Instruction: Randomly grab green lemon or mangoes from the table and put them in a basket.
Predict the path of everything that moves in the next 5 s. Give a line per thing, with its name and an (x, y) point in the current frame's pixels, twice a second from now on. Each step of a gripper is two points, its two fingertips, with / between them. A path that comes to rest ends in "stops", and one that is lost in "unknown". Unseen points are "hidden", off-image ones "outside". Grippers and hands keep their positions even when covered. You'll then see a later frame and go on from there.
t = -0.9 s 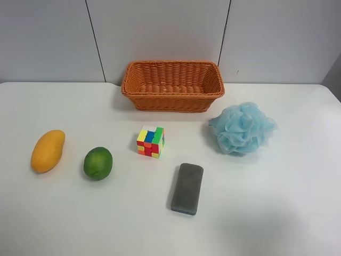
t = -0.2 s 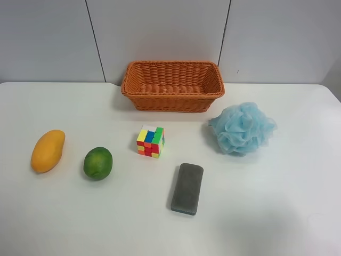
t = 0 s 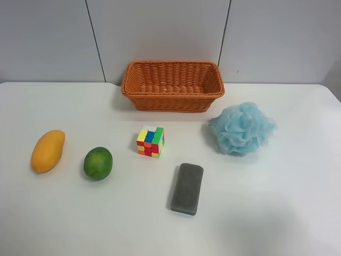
green lemon: (98, 163) (98, 163) (98, 163) (98, 163) (98, 163) (98, 163) (94, 161) (91, 151) (94, 57) (137, 50) (161, 65)
black robot gripper: outside outside (66, 111)/(69, 101) (92, 143)/(90, 131) (110, 166)/(102, 153) (111, 168)/(100, 155) (105, 167)/(97, 153) (103, 157)/(95, 143) (108, 63)/(102, 47) (148, 54)/(141, 42) (170, 67)/(162, 59)

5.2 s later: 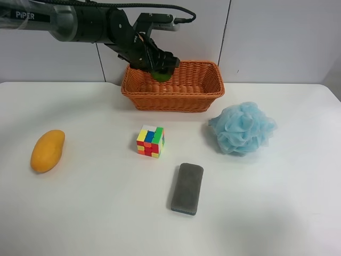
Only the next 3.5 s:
green lemon: (162, 71) (166, 76) (176, 82) (179, 84) stops
black robot gripper: (171, 74)/(163, 66) (171, 74)/(161, 64) (171, 68)/(159, 56) outside outside outside outside outside

